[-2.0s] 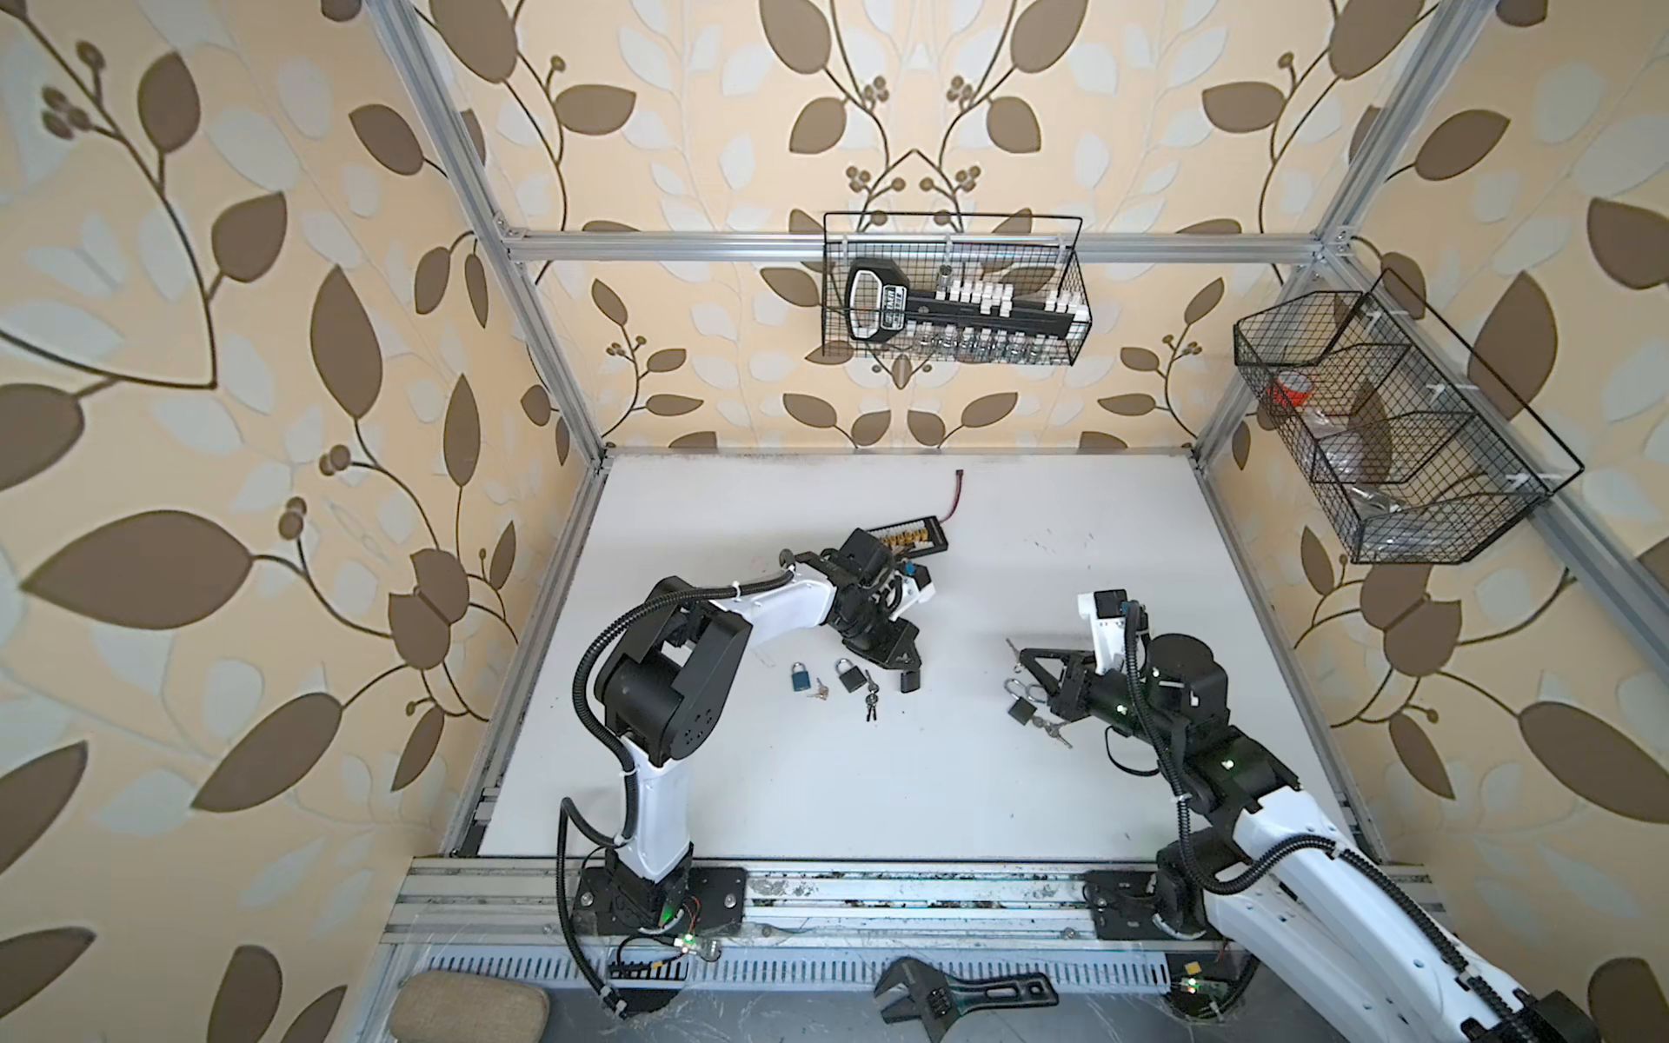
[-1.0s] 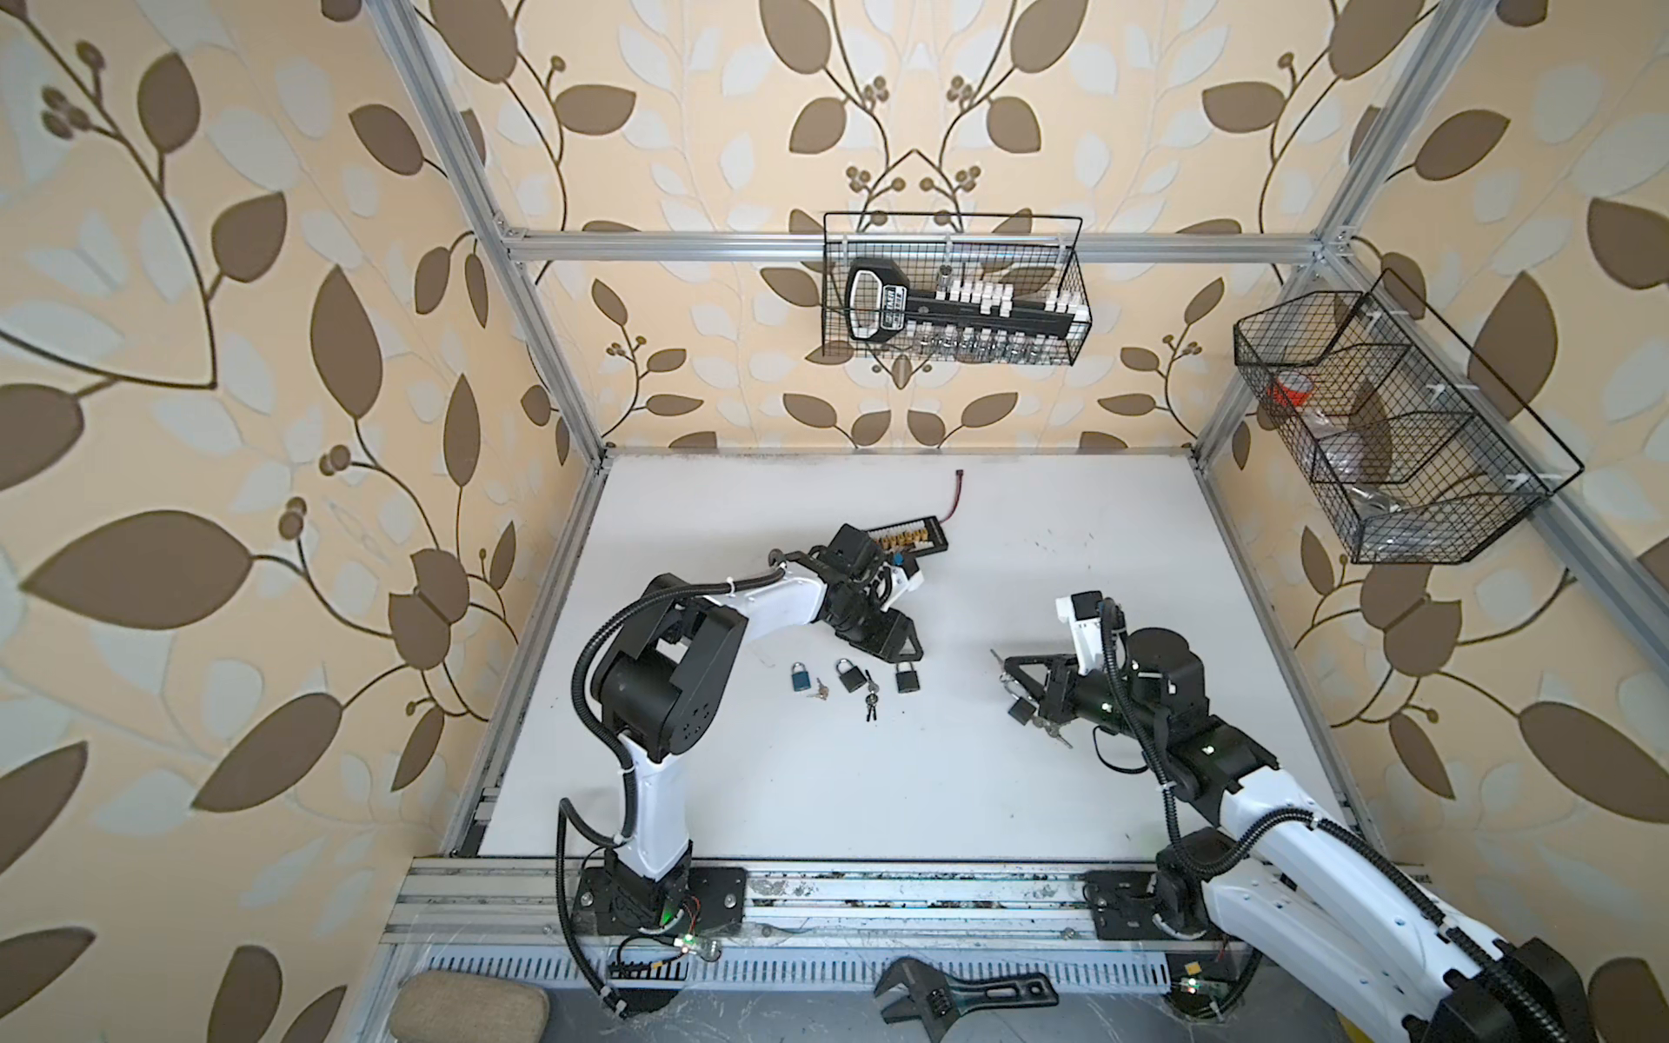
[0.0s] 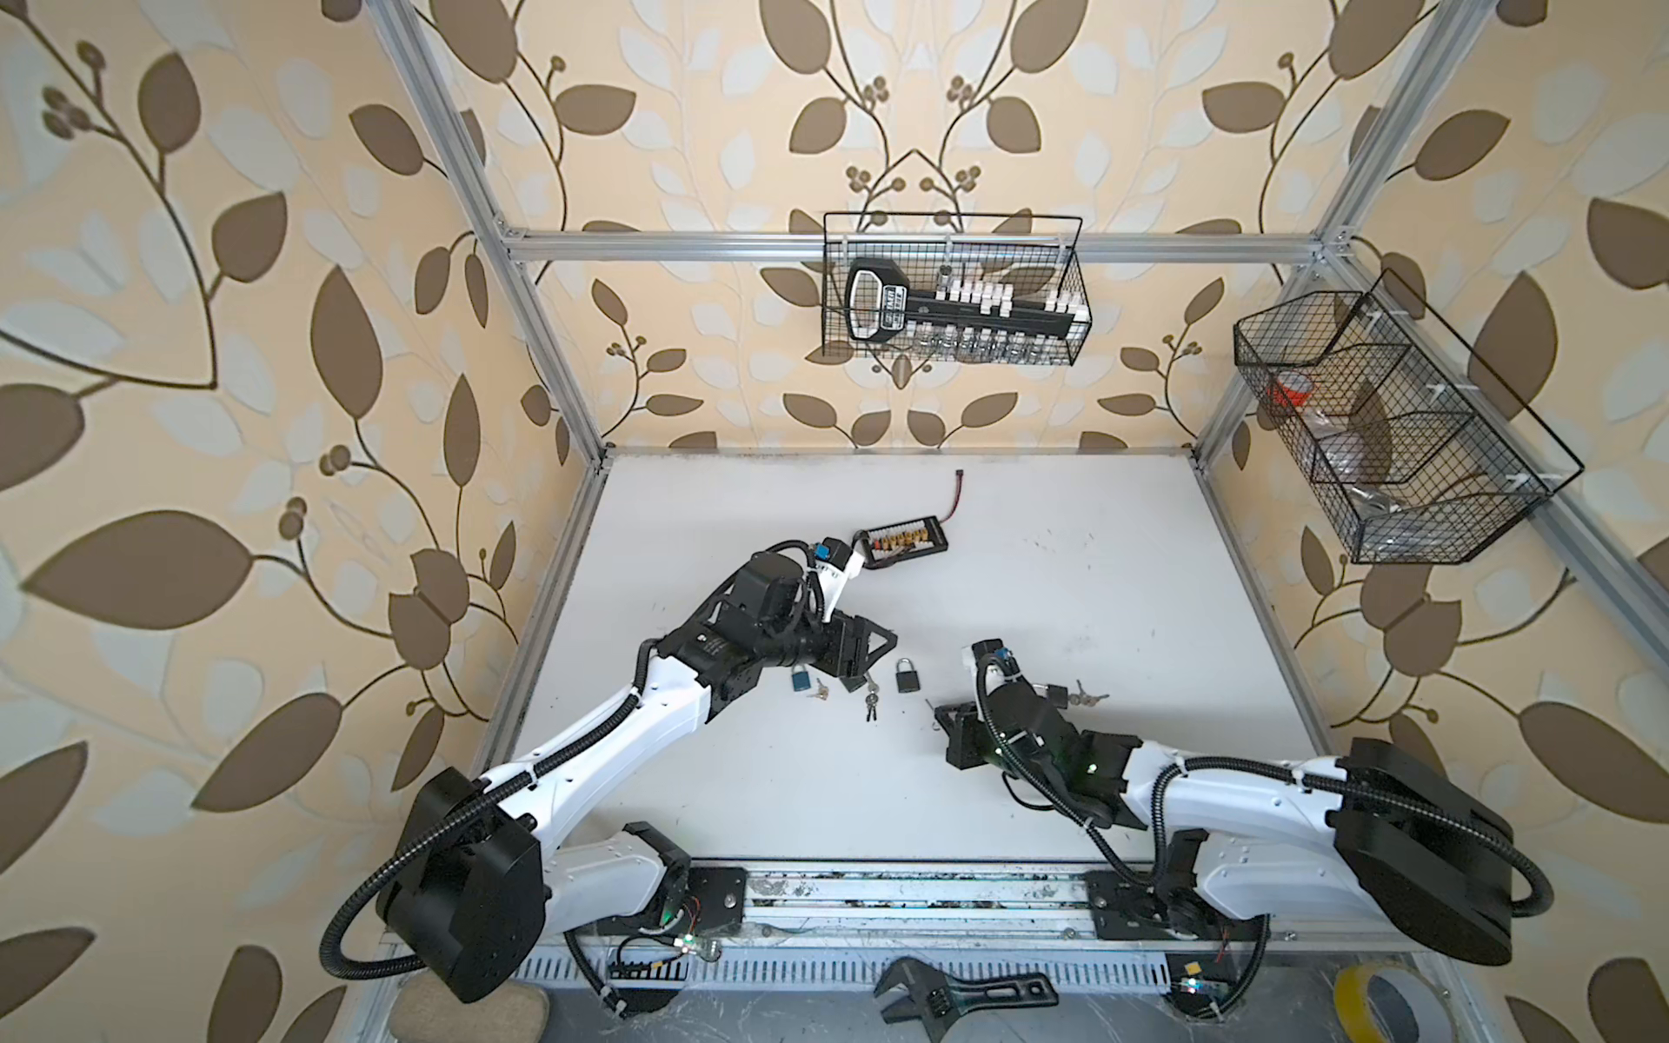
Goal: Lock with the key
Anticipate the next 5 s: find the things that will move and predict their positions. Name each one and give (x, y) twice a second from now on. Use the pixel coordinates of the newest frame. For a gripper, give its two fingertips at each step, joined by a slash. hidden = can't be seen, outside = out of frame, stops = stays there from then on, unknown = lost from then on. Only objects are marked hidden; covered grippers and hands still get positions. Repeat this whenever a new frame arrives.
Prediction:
small silver keys: (934, 714) (928, 694) hidden hidden (931, 681) (931, 681) (931, 681) hidden hidden hidden hidden
robot's left gripper: (864, 629)/(896, 642) (855, 631)/(888, 644) (846, 647)/(880, 658) (832, 661)/(867, 671) (834, 699)/(869, 711) (889, 726)/(924, 744) (933, 721)/(967, 743) (940, 726)/(974, 750) (960, 736)/(990, 765) stops
robot's right gripper: (938, 711)/(939, 711) (929, 690)/(930, 690) (920, 675)/(921, 675) (919, 671)/(937, 671) (934, 654)/(992, 652) (987, 681)/(1037, 684) (1008, 710)/(1053, 716) (999, 706)/(1040, 707) (993, 715)/(1028, 711) (994, 708)/(1023, 703) (993, 717)/(1011, 712)

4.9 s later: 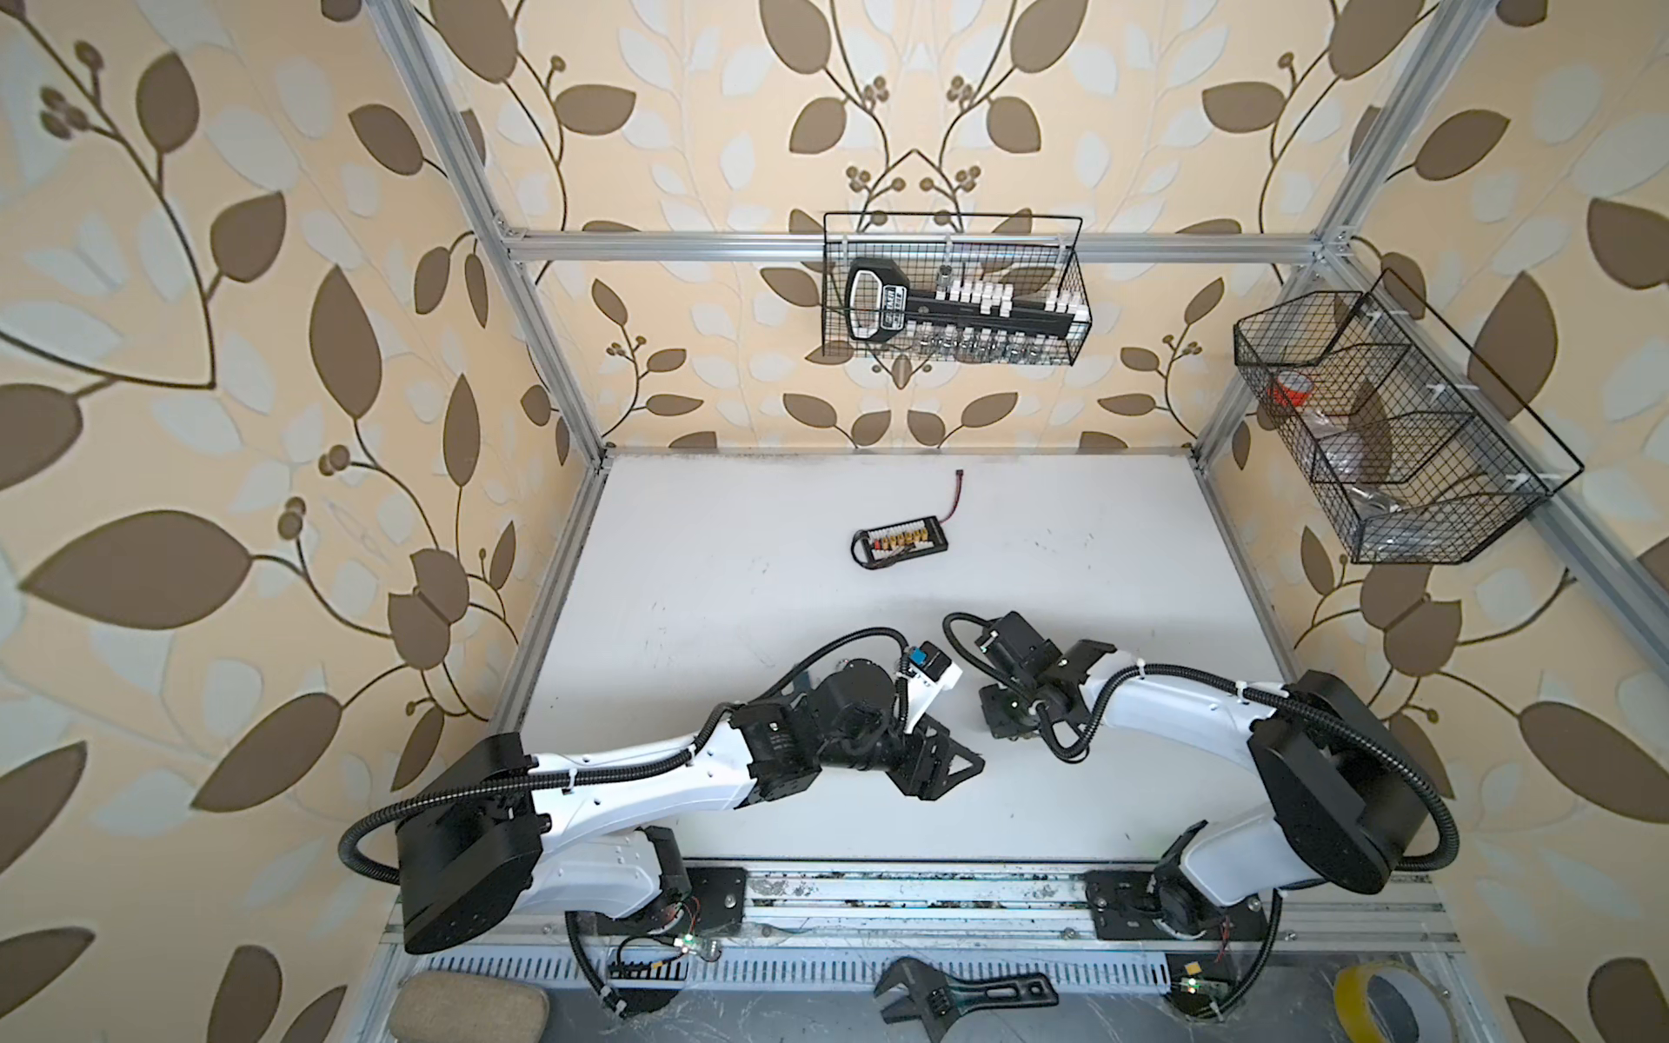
dark grey padlock: hidden (1001, 660) (981, 653) (963, 673) (959, 691) (969, 689) (976, 689) (978, 690) (978, 686) (977, 668) (966, 635)
silver keys on ring: hidden (996, 696) (980, 690) (969, 705) (972, 730) (979, 727) (985, 724) (988, 722) (988, 720) (990, 702) (982, 669)
robot's left gripper: (950, 737)/(981, 766) (906, 683)/(942, 711) (870, 649)/(905, 660) (902, 613)/(930, 634) (946, 633)/(958, 660) (969, 669)/(972, 684) (962, 662)/(965, 671) (965, 667)/(968, 680) (967, 669)/(967, 672) (962, 648)/(963, 649) (957, 618)/(958, 619)
robot's right gripper: (992, 717)/(1012, 711) (990, 682)/(1007, 678) (971, 651)/(985, 645) (950, 680)/(956, 668) (961, 711)/(954, 696) (969, 700)/(962, 686) (978, 702)/(971, 687) (978, 702)/(971, 687) (979, 701)/(971, 686) (987, 687)/(981, 658) (1019, 623)/(1022, 593)

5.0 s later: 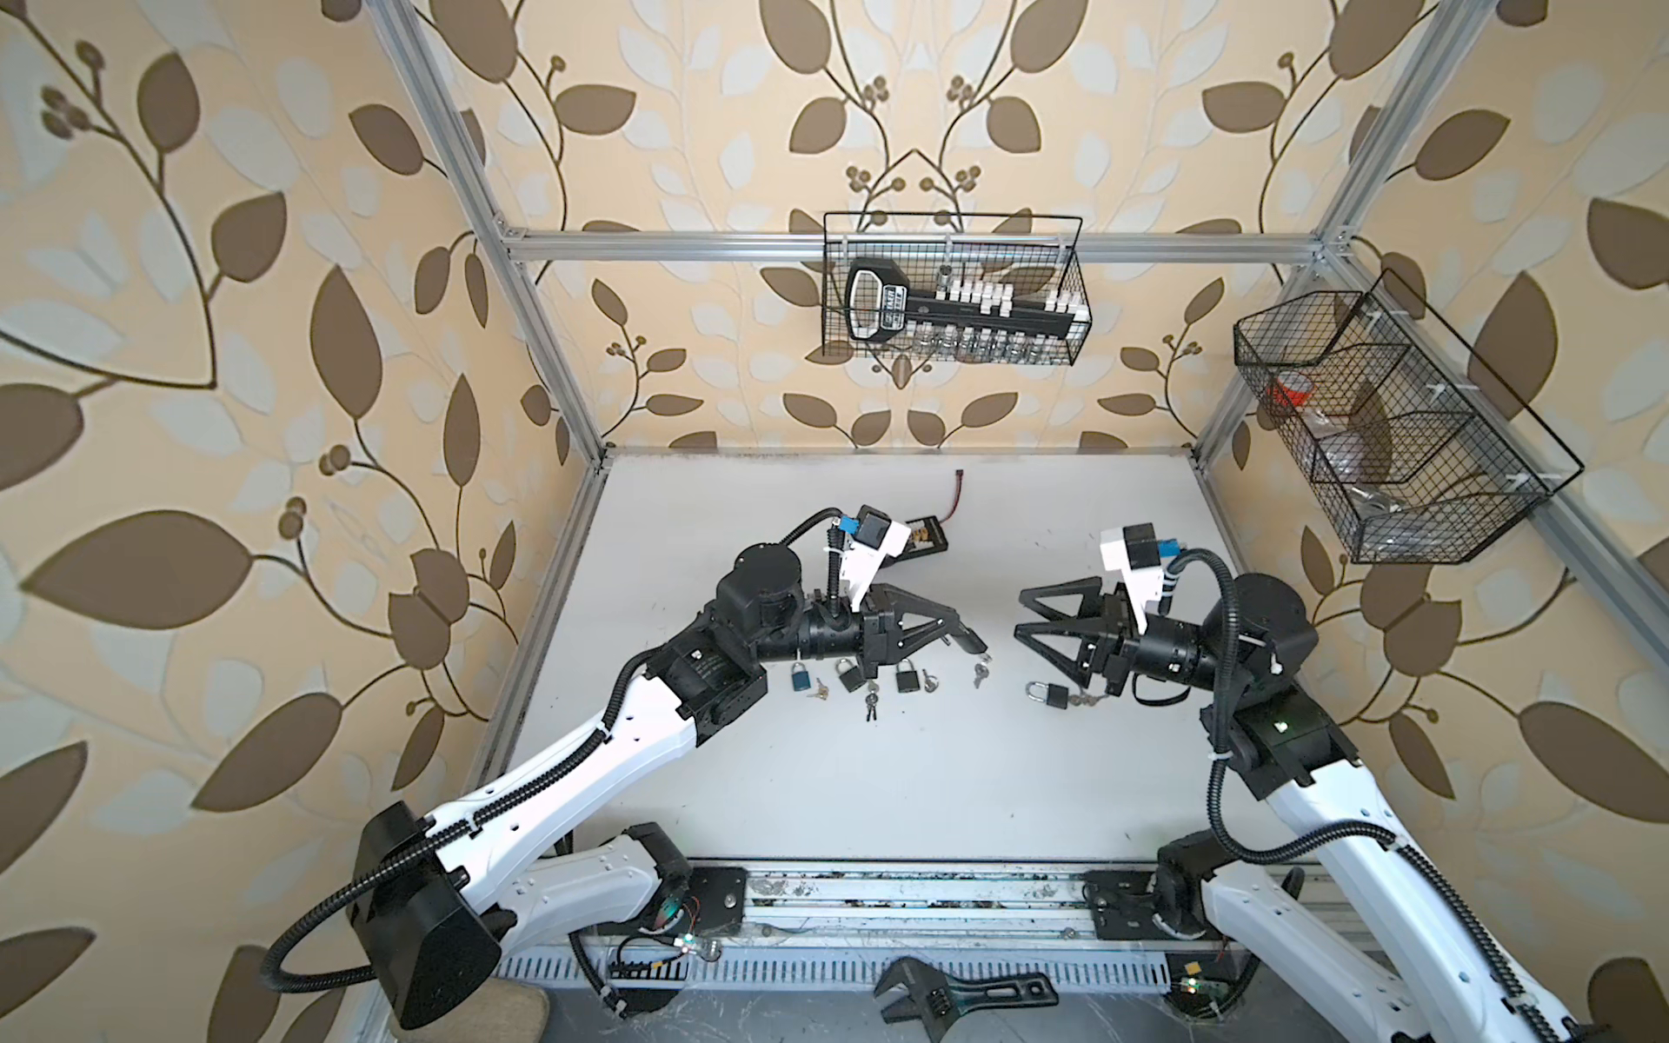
dark grey padlock: (965, 636) (986, 624) (991, 621) (989, 621) (988, 620) (989, 598) (997, 574) (1006, 577) (1013, 579) (1003, 585) (941, 600)
silver keys on ring: (981, 670) (1007, 654) (1012, 653) (1014, 654) (1016, 657) (1012, 635) (1018, 613) (1027, 618) (1034, 619) (1028, 626) (964, 642)
robot's left gripper: (957, 619)/(958, 621) (971, 598)/(972, 600) (976, 599)/(977, 601) (976, 593)/(976, 595) (973, 597)/(973, 599) (986, 576)/(987, 578) (989, 555)/(990, 558) (996, 566)/(997, 568) (1011, 568)/(1012, 570) (1023, 557)/(1023, 560) (921, 579)/(922, 581)
robot's right gripper: (1017, 629)/(1021, 598) (1023, 633)/(1012, 586) (1000, 635)/(992, 600) (990, 625)/(988, 613) (992, 628)/(990, 622) (992, 598)/(990, 591) (997, 577)/(995, 570) (997, 583)/(993, 578) (1009, 581)/(1006, 574) (1017, 569)/(1014, 561) (1024, 647)/(1022, 609)

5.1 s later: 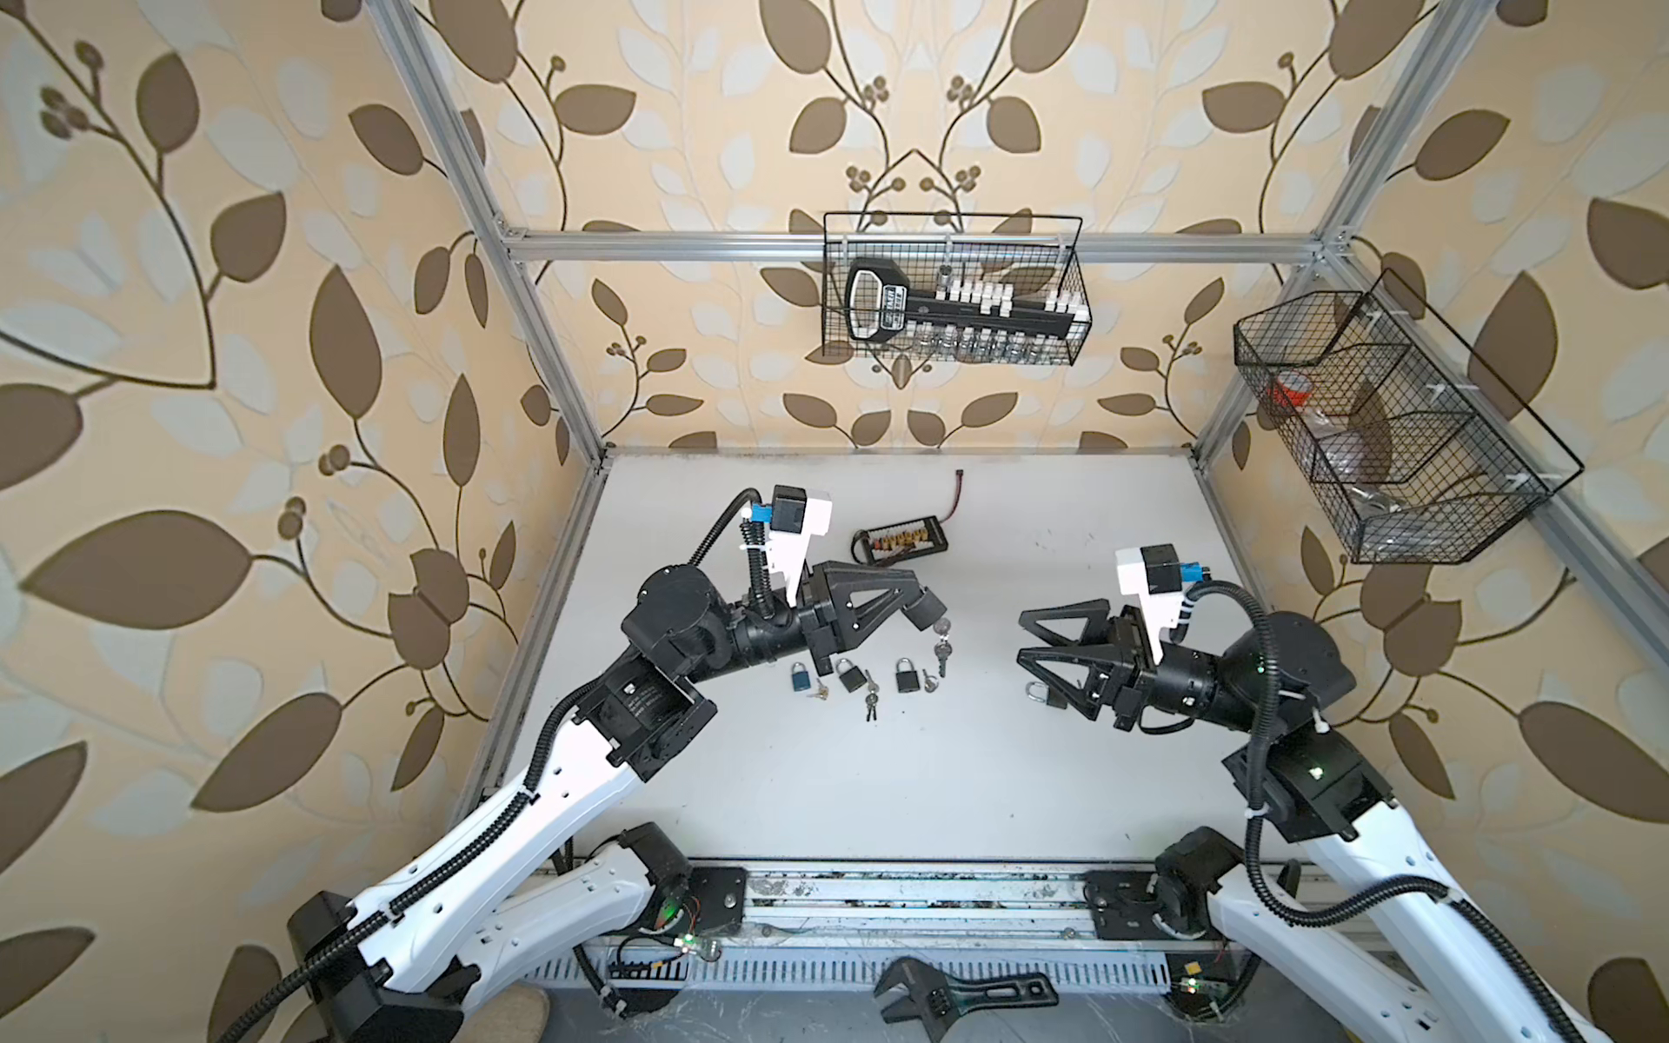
dark grey padlock: (921, 605) (934, 603) (940, 606) (943, 613) (941, 615) (937, 617) (931, 634) (962, 717) (971, 726) (972, 694) (965, 684)
silver keys on ring: (941, 647) (956, 645) (961, 646) (958, 650) (967, 667) (978, 665) (1014, 636) (1043, 623) (1046, 635) stops
robot's left gripper: (916, 581)/(917, 583) (932, 581)/(932, 583) (936, 581)/(937, 583) (940, 586)/(940, 587) (937, 592)/(938, 594) (933, 589)/(934, 590) (929, 610)/(930, 611) (971, 699)/(973, 700) (980, 704)/(982, 705) (978, 680)/(980, 681) (975, 671)/(977, 672)
robot's right gripper: (1019, 651)/(1020, 619) (1012, 638)/(998, 610) (980, 645)/(967, 623) (968, 636)/(965, 632) (977, 653)/(977, 652) (982, 666)/(982, 665) (1023, 629)/(1023, 629) (1050, 615)/(1051, 615) (1052, 625)/(1053, 625) stops

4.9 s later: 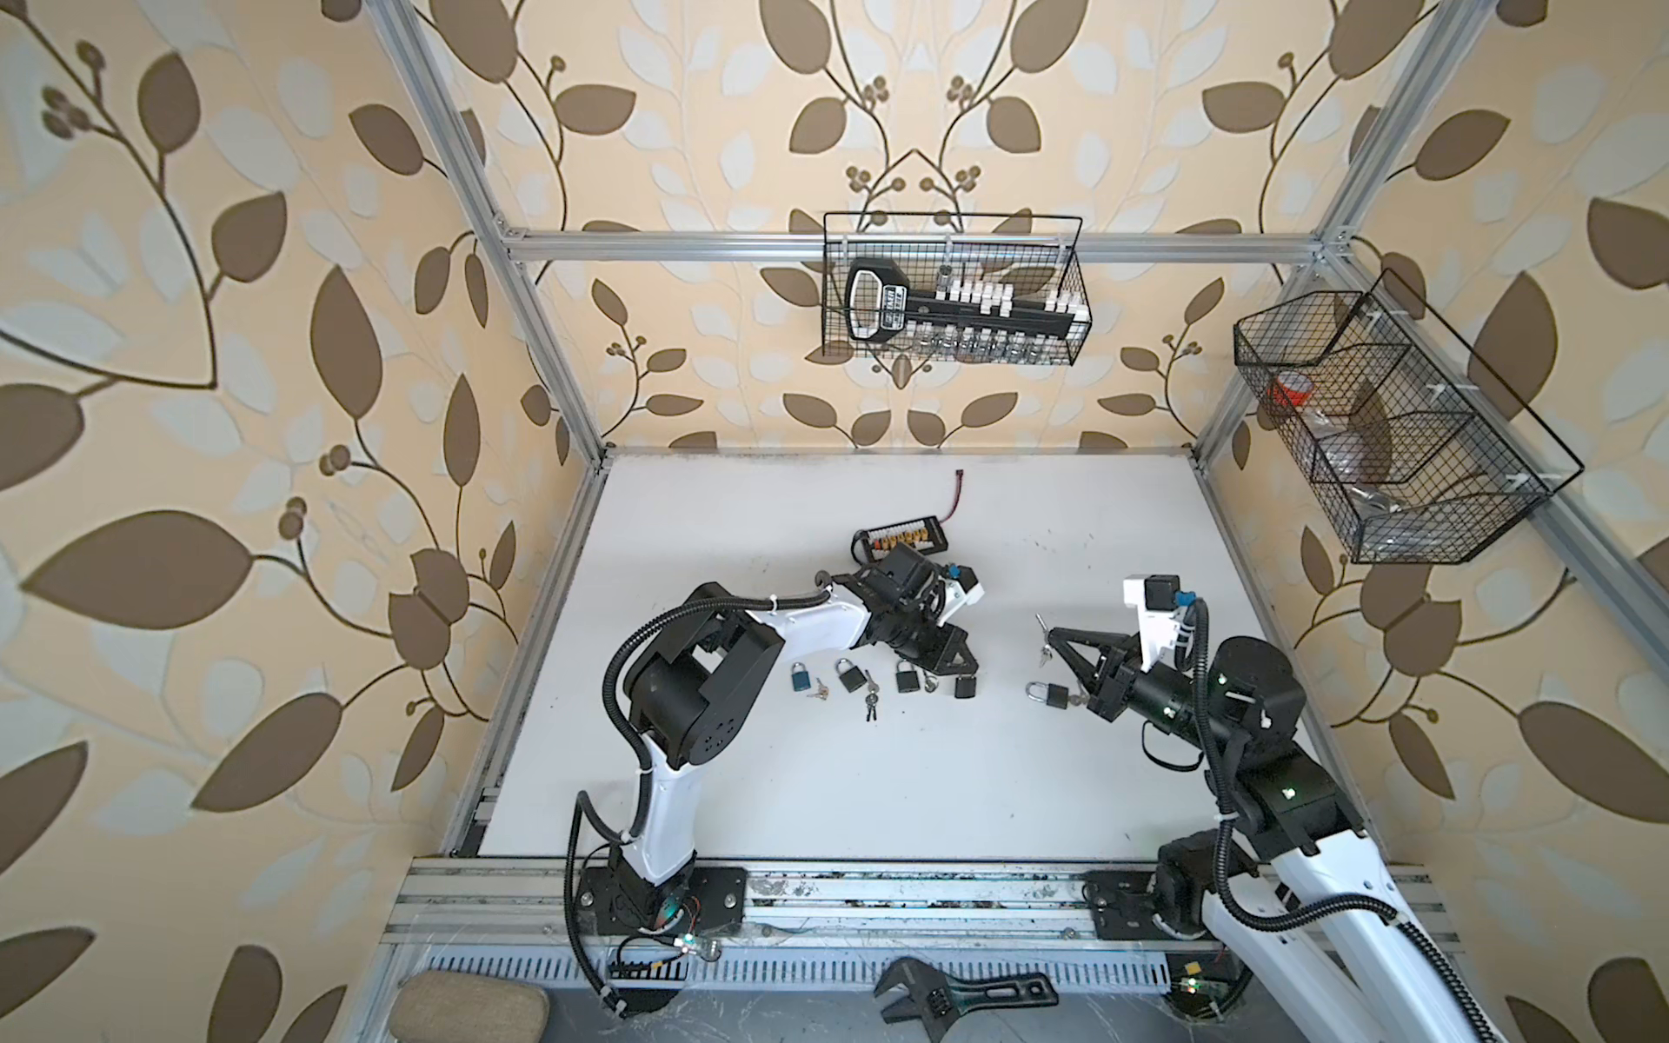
silver keys on ring: (1046, 644) (1046, 648) (1046, 651) (1039, 662) (1017, 699) (1002, 728) (995, 730) (1007, 712) (993, 696) stops
robot's left gripper: (976, 670)/(977, 670) (974, 677)/(975, 677) (966, 671)/(974, 674) (953, 658)/(976, 665) (939, 621)/(965, 632) (902, 684)/(930, 699) (873, 689)/(904, 705) (870, 690)/(902, 706) (871, 690)/(903, 705) (872, 690)/(905, 705) (896, 709)/(928, 726)
robot's right gripper: (1051, 634)/(1052, 634) (1051, 640)/(1052, 639) (1051, 642)/(1052, 641) (1039, 654)/(1040, 653) (1025, 688)/(1026, 688) (994, 742)/(994, 741) (996, 725)/(997, 725) (1010, 701)/(1011, 701) (994, 686)/(995, 686) (984, 679)/(997, 679) (1008, 660)/(1052, 663)

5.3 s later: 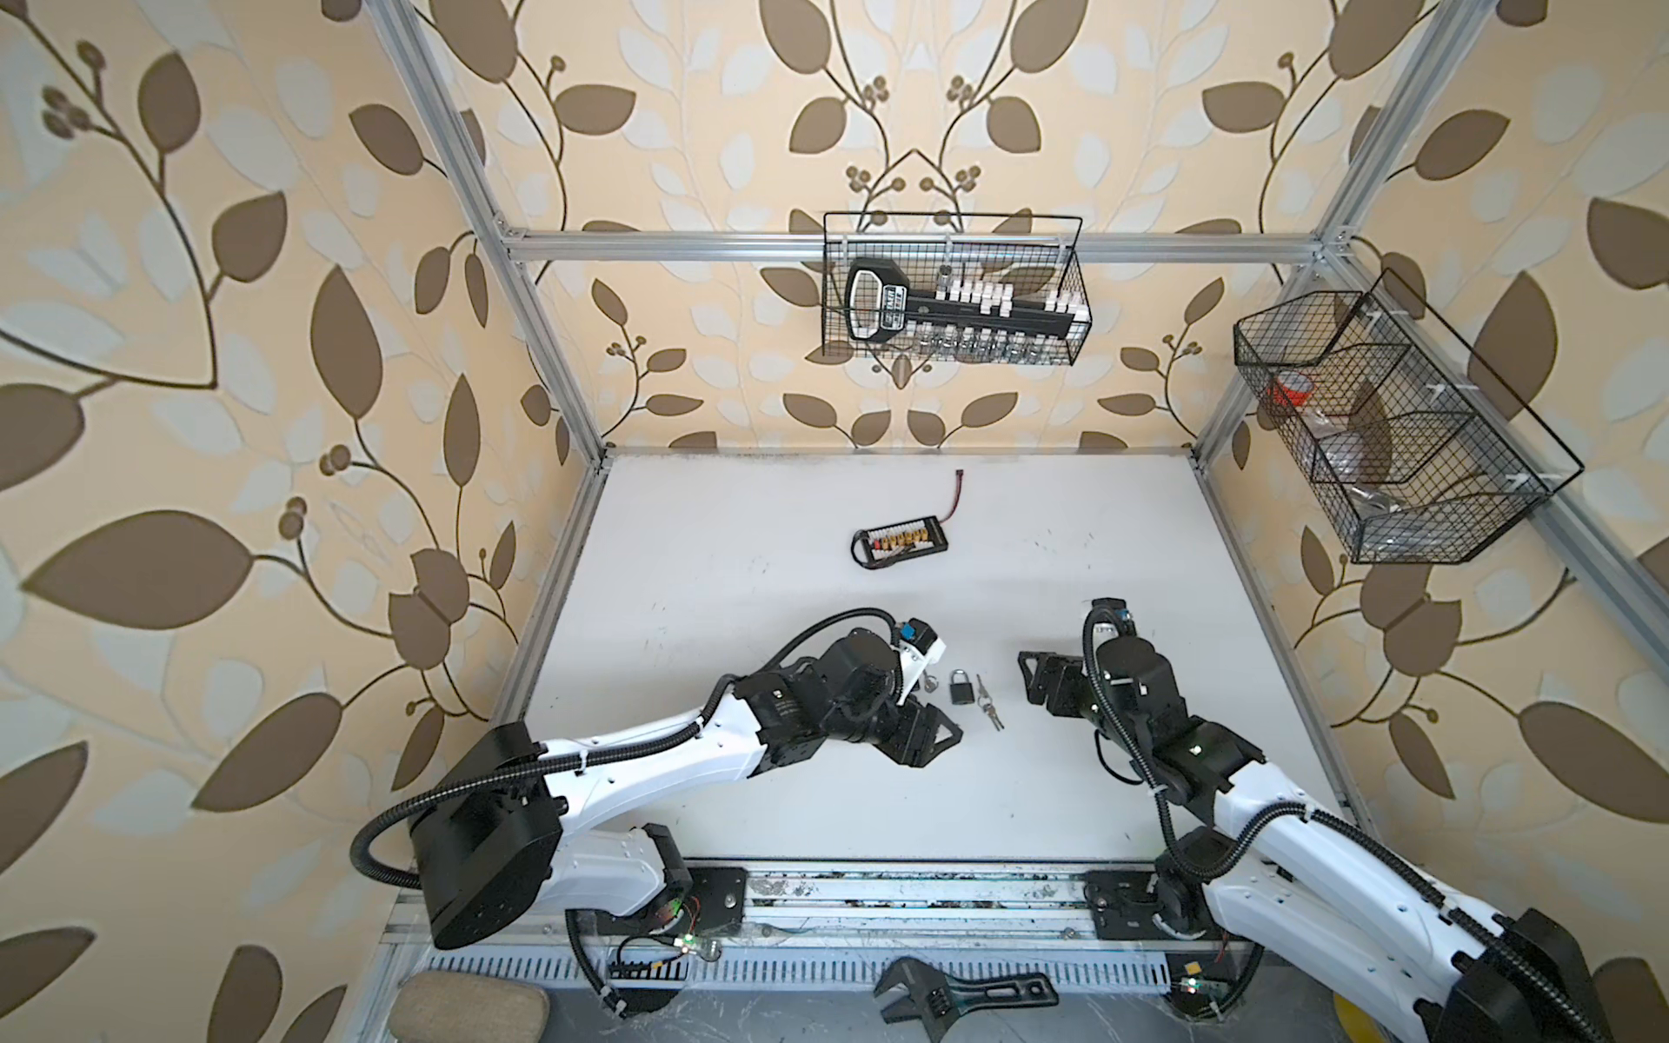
black padlock: (1051, 694) (1051, 694) (1051, 694) (1051, 694) (1051, 694) hidden hidden (1035, 702) (1025, 717) stops
dark metal keys: hidden hidden hidden (1088, 696) hidden hidden hidden hidden (1030, 742) stops
robot's left gripper: (929, 717)/(960, 737) (989, 726)/(1021, 751) (996, 703)/(1028, 726) (954, 640)/(983, 651) (942, 639)/(971, 648) (937, 648)/(965, 657) (934, 649)/(962, 659) (946, 688)/(975, 702) (947, 690)/(975, 704) (934, 675)/(963, 686) (899, 657)/(925, 656)
robot's right gripper: (1023, 656)/(1074, 662) (1054, 664)/(1088, 677) (1039, 654)/(1075, 667) (1033, 665)/(1071, 680) (1031, 677)/(1068, 691) (1015, 702)/(1053, 711) (1012, 667)/(1049, 674) (1007, 680)/(1044, 689) (1004, 723)/(1040, 735) (1014, 696)/(1050, 702) (1022, 715)/(1054, 714)

